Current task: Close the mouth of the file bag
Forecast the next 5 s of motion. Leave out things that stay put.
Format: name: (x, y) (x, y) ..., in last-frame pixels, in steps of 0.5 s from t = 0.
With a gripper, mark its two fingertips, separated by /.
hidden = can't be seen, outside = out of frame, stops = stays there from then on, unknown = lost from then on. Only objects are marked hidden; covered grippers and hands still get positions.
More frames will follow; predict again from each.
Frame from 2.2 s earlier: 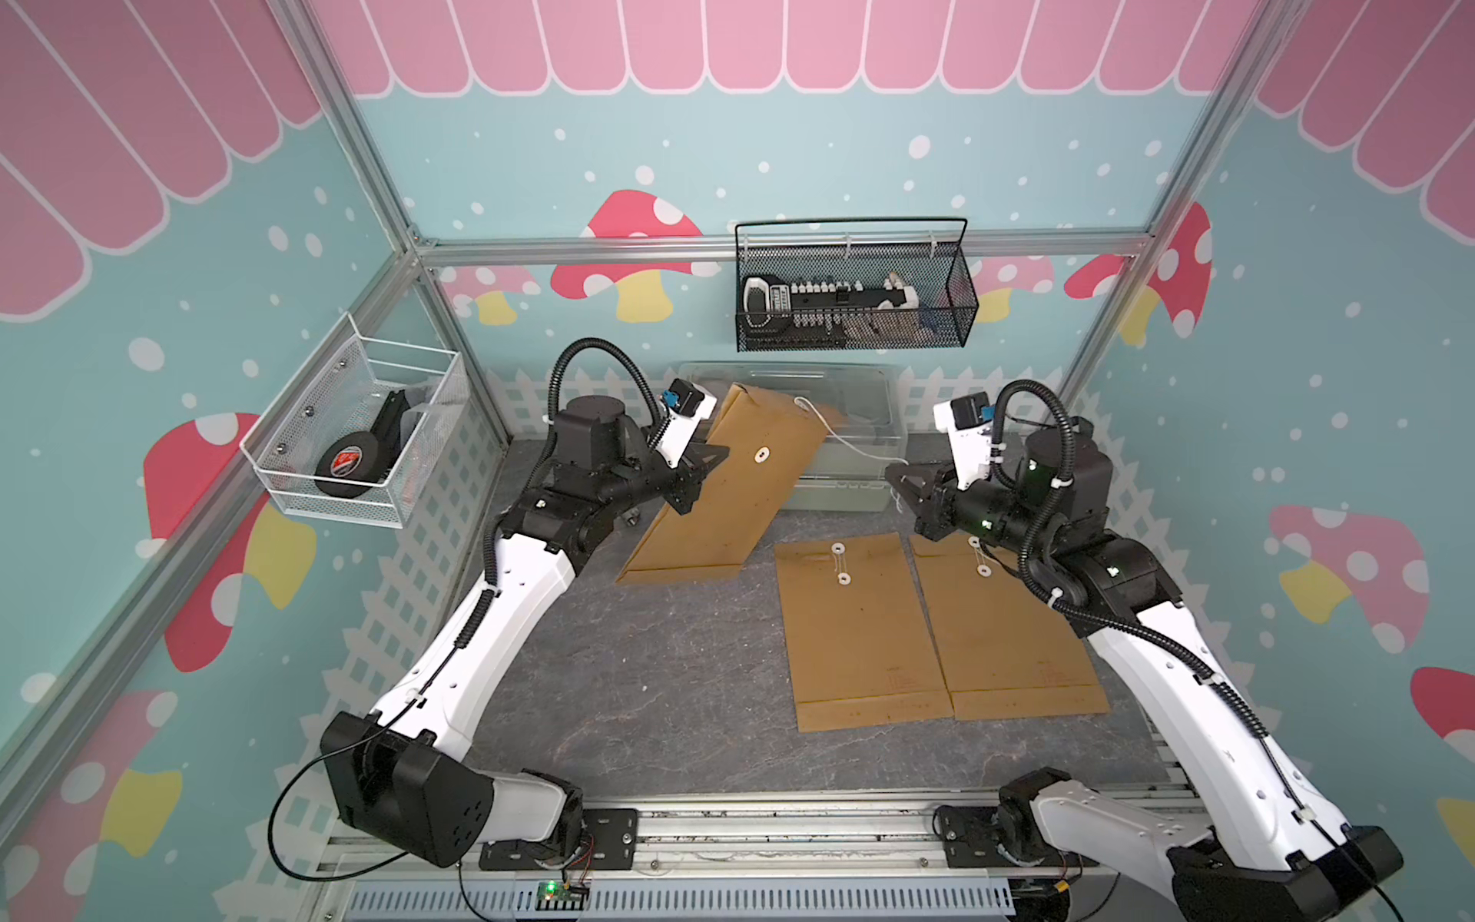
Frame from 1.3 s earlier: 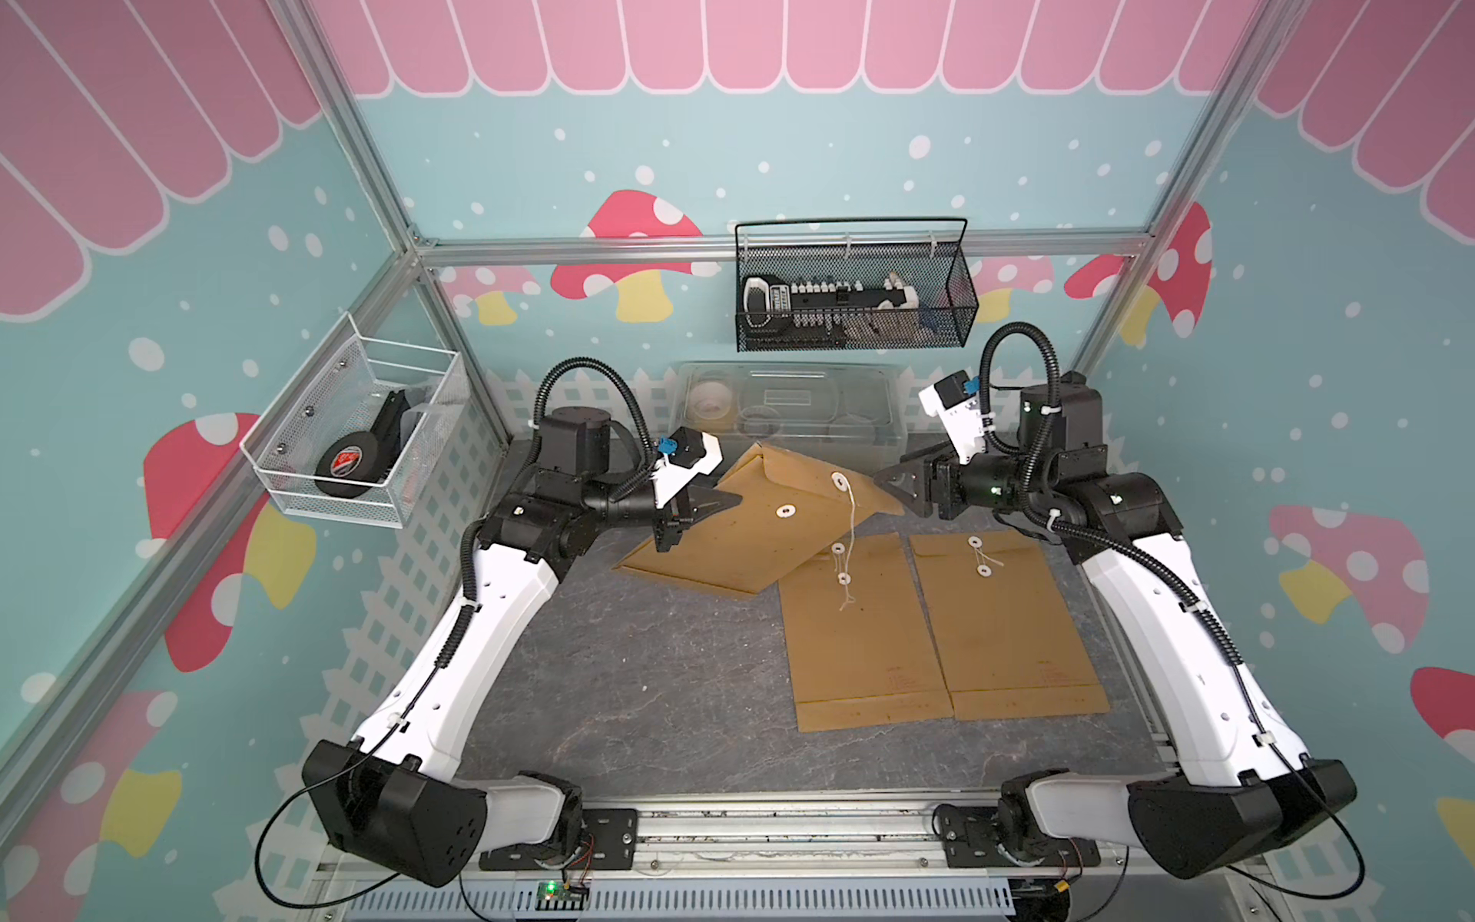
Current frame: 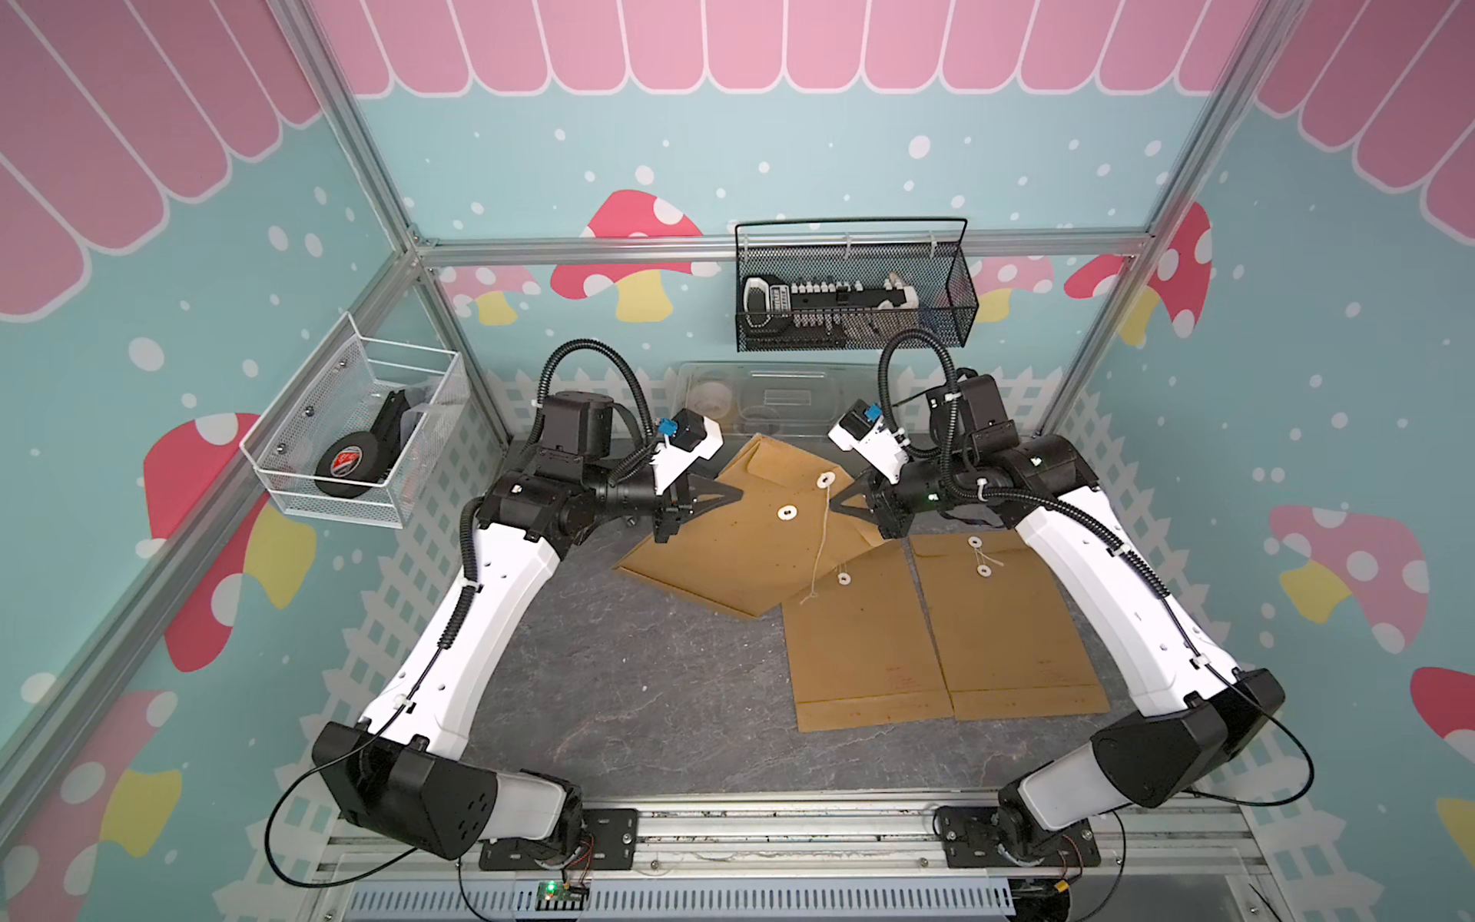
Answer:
brown paper file bag: (756, 530) (774, 516) (781, 526) (781, 526) (775, 501) (769, 477) (770, 440) (773, 421) stops
robot's left gripper: (739, 493)/(739, 495) (727, 472)/(734, 497) (730, 472)/(736, 502) (725, 480)/(731, 507) (729, 496)/(730, 498) (719, 477)/(720, 479) (715, 429)/(717, 430) (728, 420)/(729, 421) (728, 422)/(730, 423) (709, 413)/(711, 413) (711, 418)/(713, 418)
robot's right gripper: (832, 504)/(833, 503) (837, 505)/(837, 505) (833, 513)/(834, 512) (830, 513)/(830, 512) (836, 498)/(836, 497) (860, 456)/(886, 438) (855, 489)/(883, 480) (837, 454)/(860, 447) (831, 444)/(847, 440) (828, 453)/(828, 452) (832, 460)/(840, 457)

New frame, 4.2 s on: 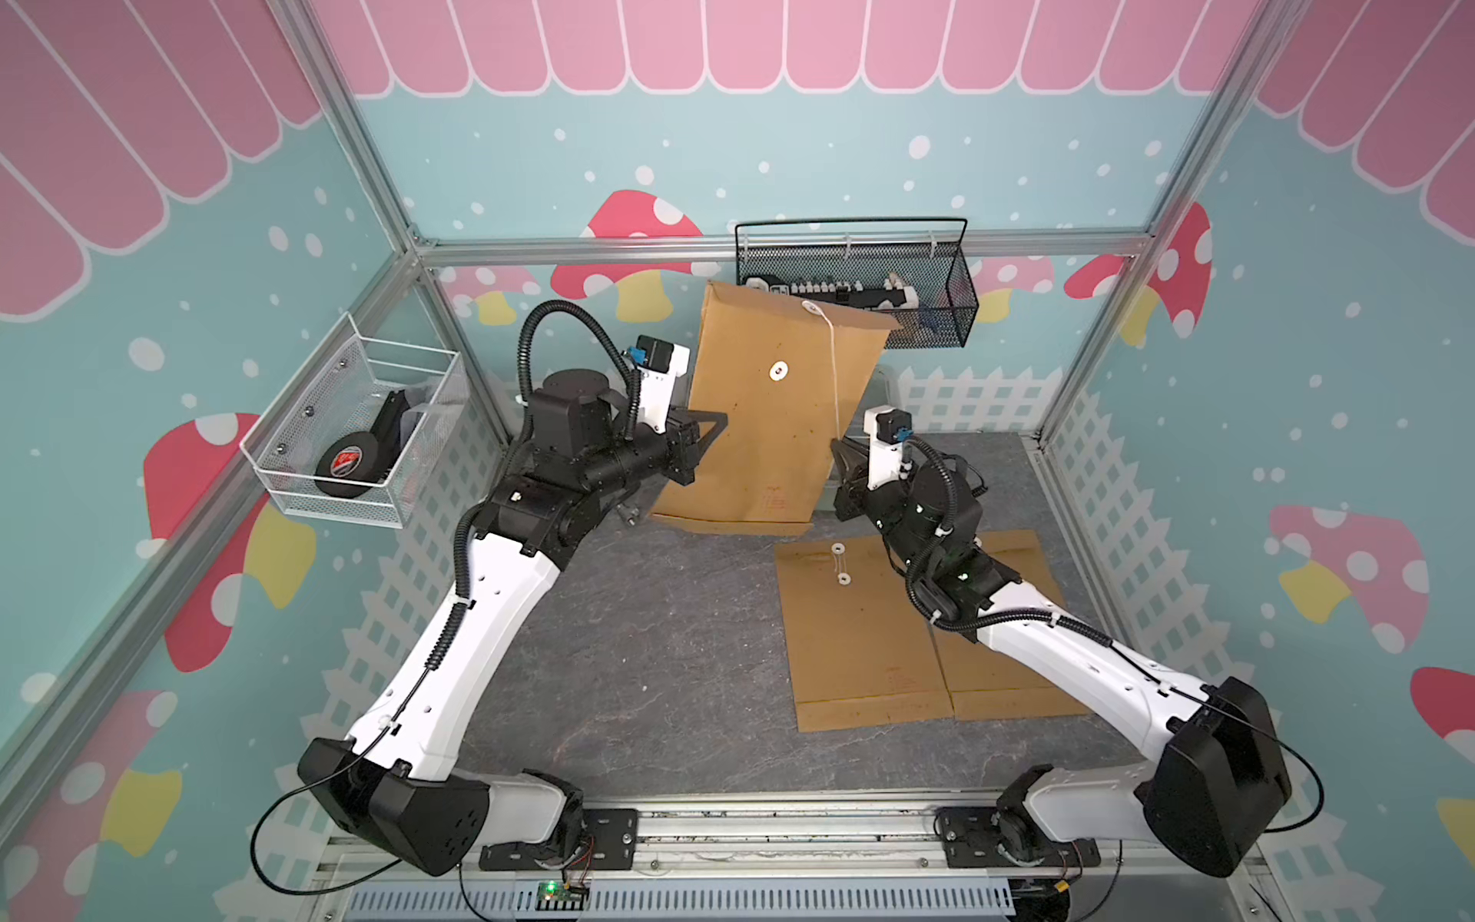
brown paper file bag: (765, 417) (764, 422) (763, 427) (758, 427) (745, 415) (753, 431) (754, 431) (751, 426) (754, 425) (780, 442) (798, 445)
robot's left gripper: (723, 419)/(725, 419) (710, 414)/(712, 414) (715, 424)/(717, 424) (718, 423)/(719, 423) (710, 417)/(711, 417) (714, 424)/(715, 425) (737, 453)/(738, 453) (724, 440)/(725, 440) (707, 425)/(708, 426) (741, 451)/(742, 453) (716, 411)/(725, 423)
robot's right gripper: (832, 442)/(838, 441) (826, 464)/(826, 464) (834, 461)/(837, 460) (809, 462)/(824, 455) (808, 456)/(809, 456) (761, 507)/(761, 507) (727, 540)/(727, 540) (725, 557)/(735, 546) (841, 496)/(872, 483) (852, 436)/(858, 433) (859, 430)/(859, 429)

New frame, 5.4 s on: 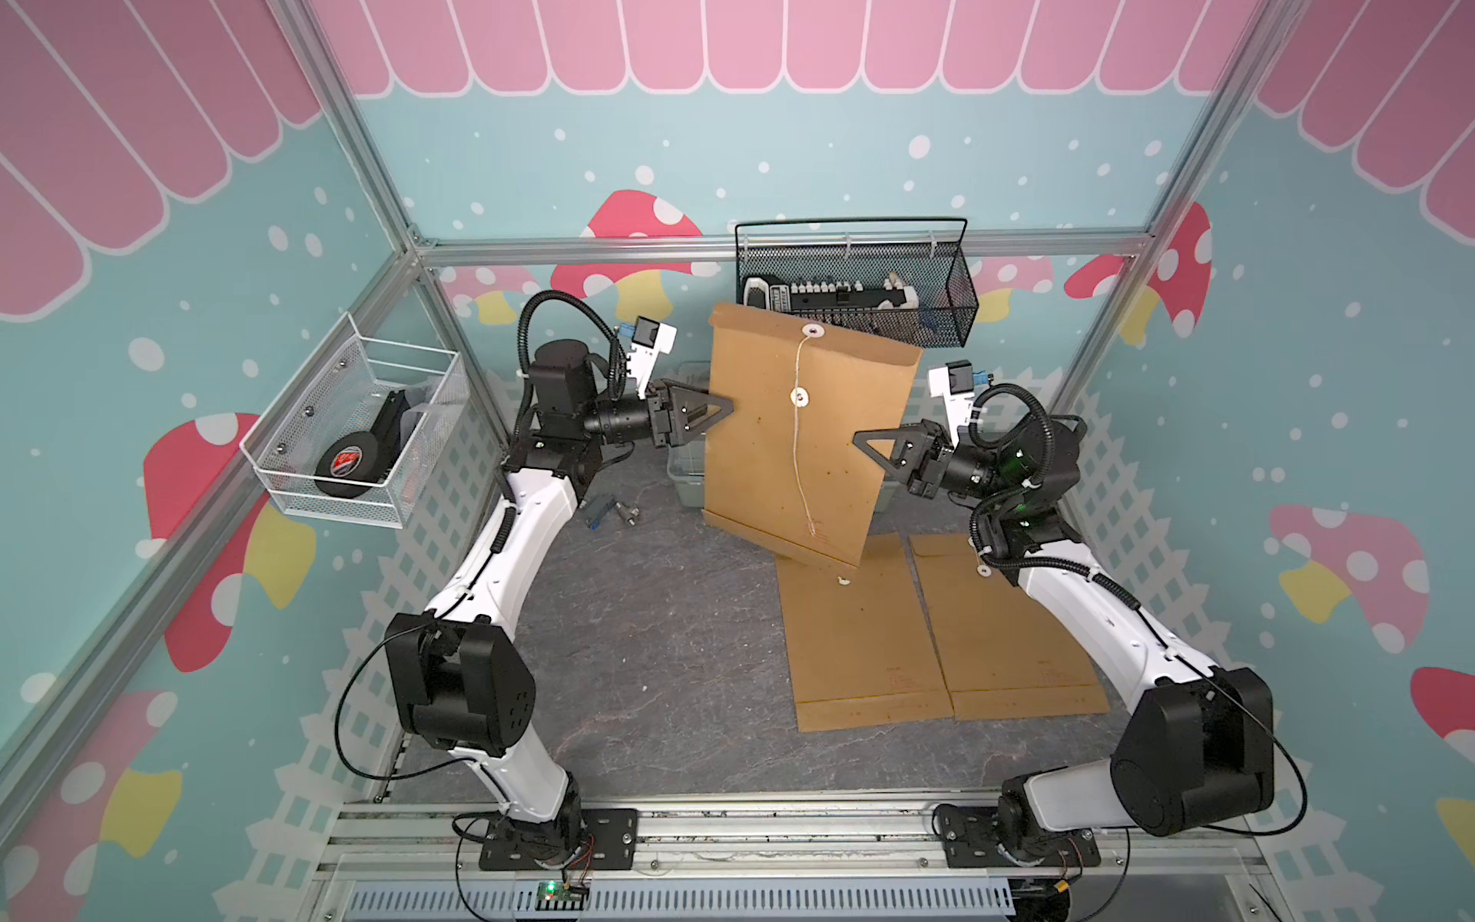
brown paper file bag: (802, 445) (772, 440) (744, 408) (764, 420) (769, 426) (772, 423) (767, 426) (766, 436) (774, 447) (784, 447) (784, 441)
robot's left gripper: (720, 398)/(729, 407) (736, 389)/(743, 404) (740, 410)/(740, 411) (709, 390)/(710, 391) (736, 396)/(737, 397) (747, 399)/(748, 399) (739, 395)/(740, 395) (741, 409)/(742, 410) (752, 438)/(753, 439) stops
robot's right gripper: (856, 436)/(856, 435) (855, 440)/(855, 440) (854, 440)/(854, 440) (885, 443)/(903, 439) (802, 468)/(826, 458) (796, 458)/(811, 451) (786, 470)/(787, 470) (732, 508)/(733, 507) (719, 528)/(719, 528) (727, 520)/(728, 519) (741, 511)/(741, 510)

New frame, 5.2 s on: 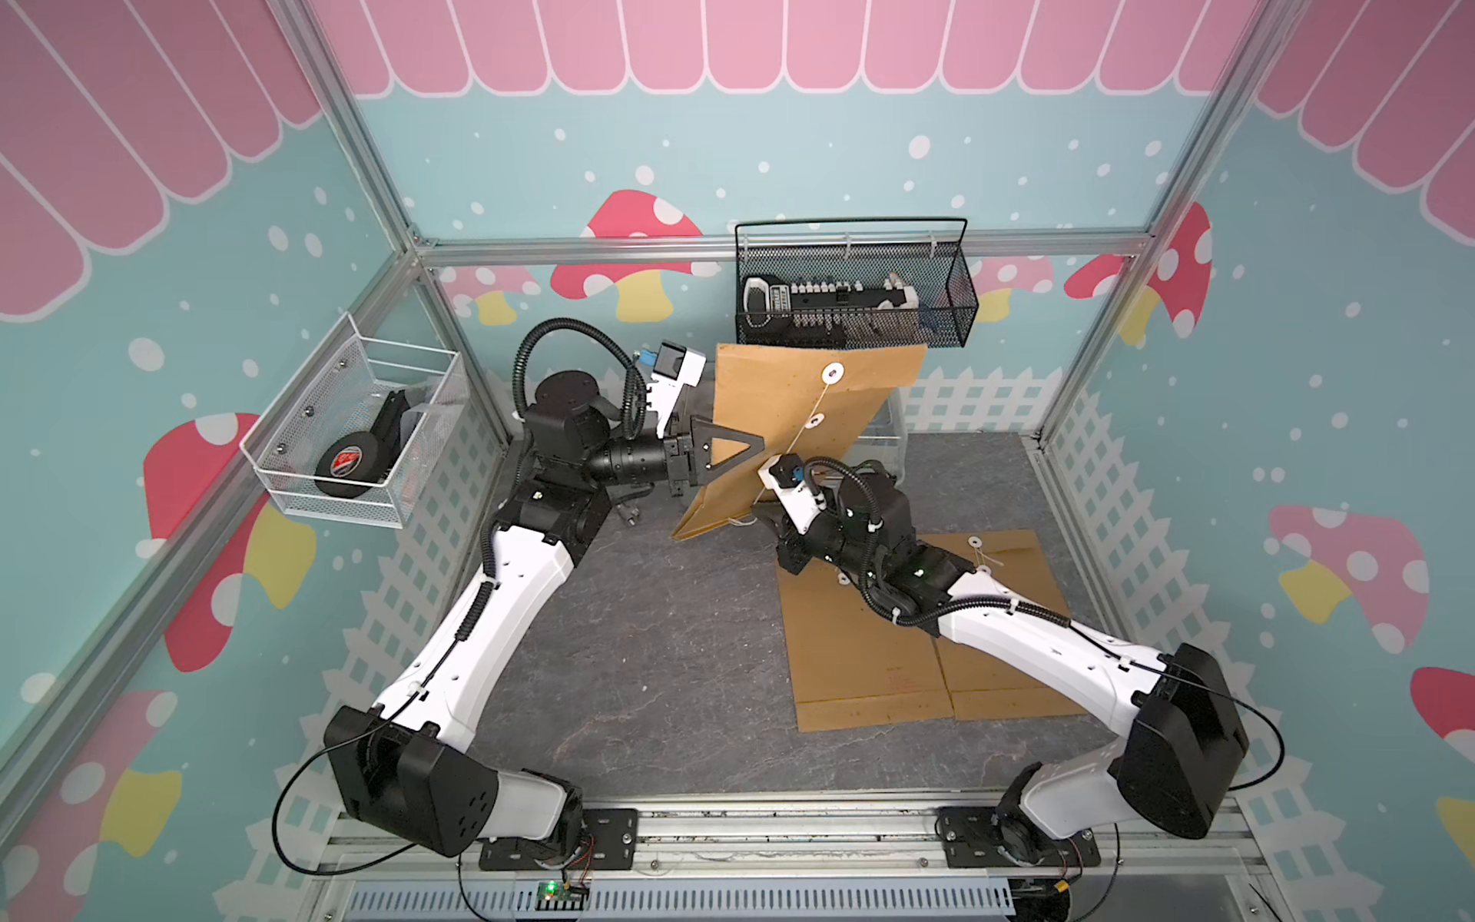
brown paper file bag: (784, 438) (779, 443) (778, 456) (779, 475) (779, 496) (777, 501) (792, 523) (802, 538) (801, 542) stops
robot's left gripper: (762, 444)/(762, 445) (761, 442)/(761, 443) (743, 437)/(743, 437) (745, 455)/(746, 455) (746, 466)/(746, 467) (745, 470)/(745, 470) (763, 494)/(764, 495) (779, 513)/(779, 514) stops
robot's right gripper: (753, 508)/(754, 507) (769, 504)/(770, 504) (836, 482)/(837, 481) (890, 427)/(891, 426) (905, 418)/(906, 418) (901, 413)/(902, 412) (891, 372)/(892, 371) (882, 386)/(883, 385) (898, 394)/(899, 393) (871, 396)/(872, 396) (848, 401)/(848, 400)

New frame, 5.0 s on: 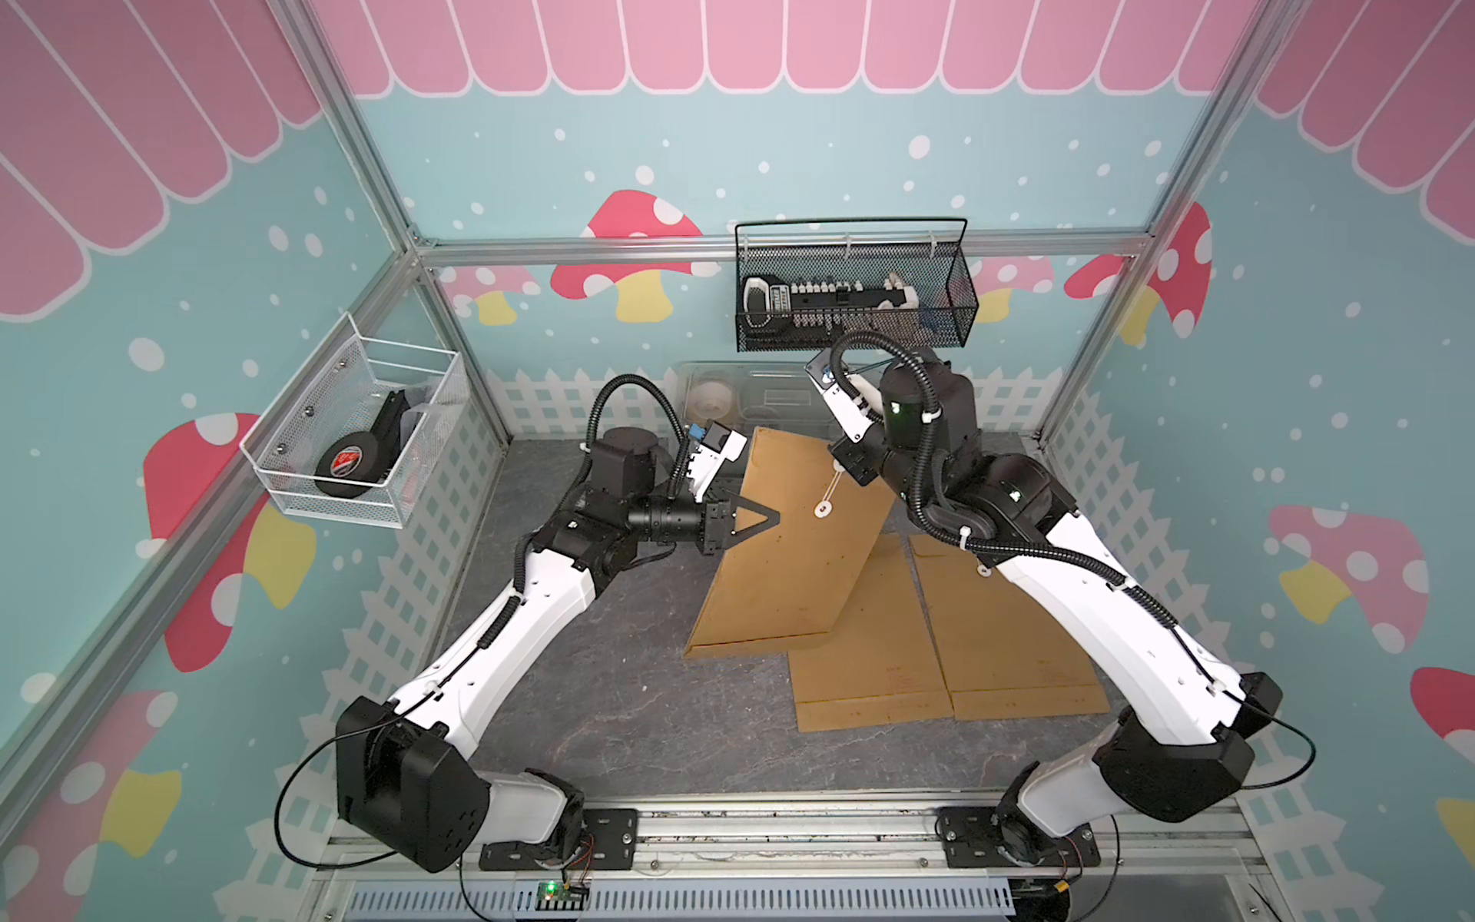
brown paper file bag: (790, 544) (774, 532) (769, 534) (770, 525) (767, 510) (758, 496) (764, 496) (771, 496) (775, 497) stops
robot's left gripper: (776, 518)/(777, 518) (763, 507)/(764, 507) (760, 508)/(761, 508) (757, 491)/(758, 491) (754, 483)/(755, 484) (755, 473)/(756, 474) (755, 468)/(756, 468) (750, 464)/(751, 465) (747, 467)/(748, 467) stops
robot's right gripper: (848, 401)/(848, 400) (835, 410)/(835, 409) (787, 436)/(787, 435) (776, 481)/(777, 481) (774, 471)/(781, 466) (771, 470)/(781, 465) (772, 467)/(773, 467) (788, 466)/(789, 465) (809, 468)/(810, 468) (834, 455)/(834, 455) (858, 424)/(859, 424)

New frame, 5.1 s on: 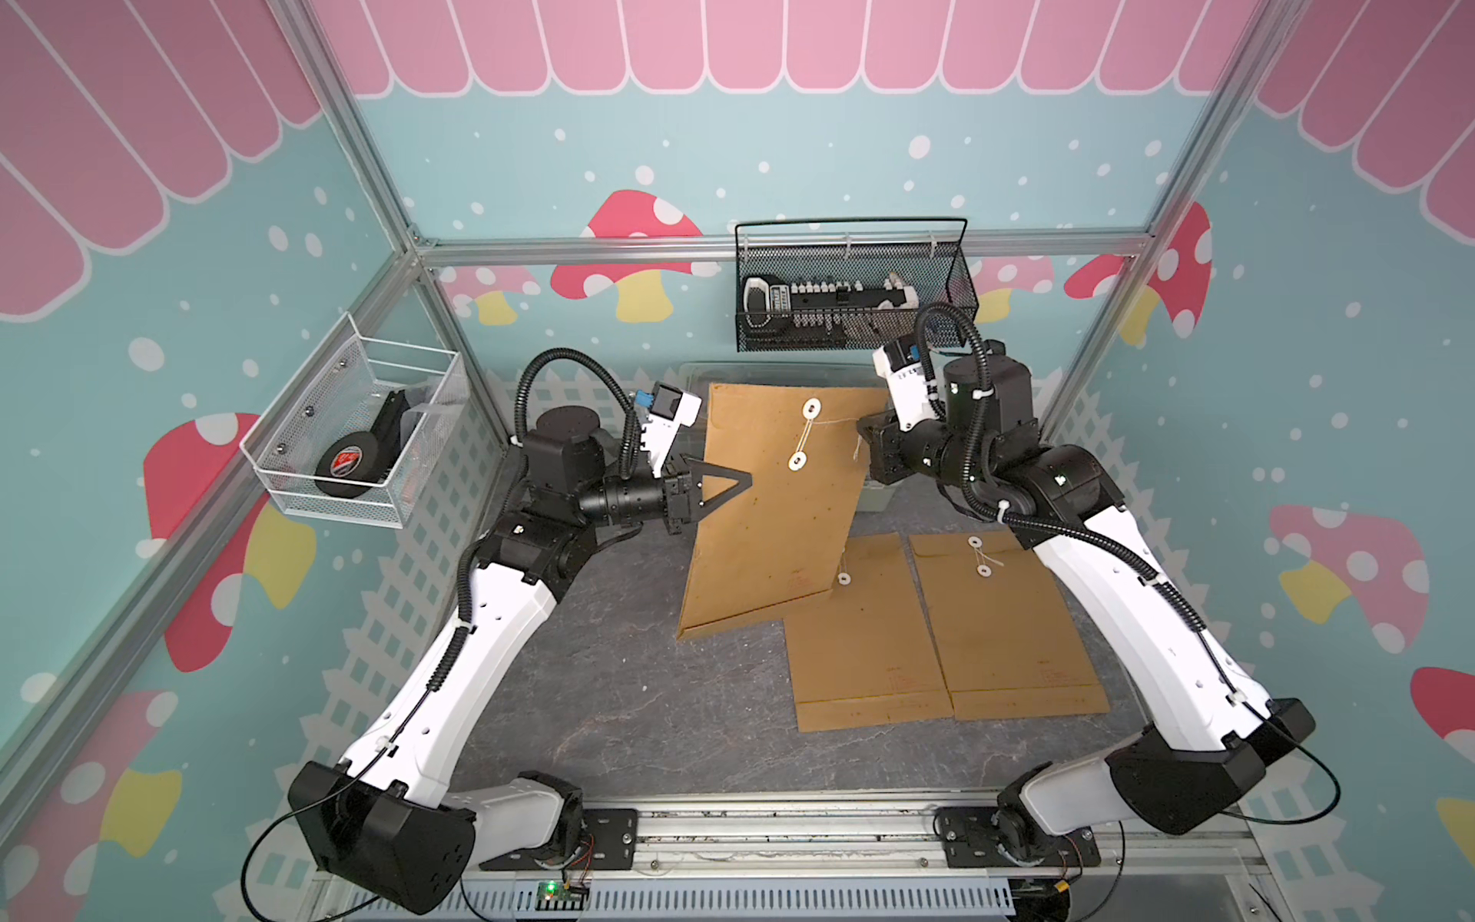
brown paper file bag: (777, 507) (777, 517) (777, 527) (777, 533) (777, 535) (774, 537) (767, 523) (767, 523) (766, 520) (760, 514) (756, 512)
robot's left gripper: (749, 480)/(749, 480) (752, 488)/(752, 489) (762, 504)/(763, 505) (763, 505)/(764, 506) (764, 506)/(765, 507) (762, 503)/(763, 504) (761, 496)/(762, 497) stops
robot's right gripper: (860, 425)/(861, 424) (868, 412)/(869, 412) (858, 393)/(859, 393) (830, 416)/(831, 415) (803, 428)/(803, 428) (784, 479)/(785, 478) (801, 493)/(801, 493) (803, 489)/(807, 487) (792, 486)/(799, 481) (781, 484)/(788, 480) (783, 479)/(783, 479)

